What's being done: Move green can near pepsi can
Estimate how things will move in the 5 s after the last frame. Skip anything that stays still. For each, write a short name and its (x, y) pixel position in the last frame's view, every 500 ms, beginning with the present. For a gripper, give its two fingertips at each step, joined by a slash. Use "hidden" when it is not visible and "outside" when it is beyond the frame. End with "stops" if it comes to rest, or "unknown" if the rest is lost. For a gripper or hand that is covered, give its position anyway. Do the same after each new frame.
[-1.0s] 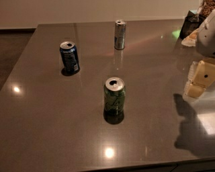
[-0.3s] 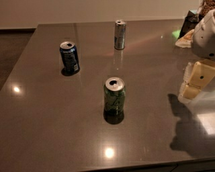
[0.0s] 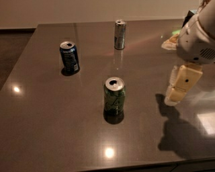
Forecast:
green soda can: (115, 96) (115, 96) (115, 96) (115, 96) (113, 100) (117, 88) (122, 74) (124, 63) (120, 60) (107, 53) (99, 53)
robot gripper: (162, 46)/(169, 103) (139, 53)/(145, 109) (119, 61)/(126, 115) (106, 73)/(114, 116) (101, 84)/(106, 109) (105, 75)/(110, 96) (110, 60)/(114, 80) (113, 49)/(116, 67) (109, 45)/(111, 63) (96, 39)/(98, 56) (89, 39)/(91, 54)

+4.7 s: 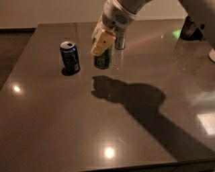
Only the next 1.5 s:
green soda can: (102, 51) (97, 54) (92, 56) (88, 57)
robot gripper: (92, 37)/(94, 53) (88, 40)/(89, 55) (83, 43)/(84, 57) (80, 45)/(81, 58)

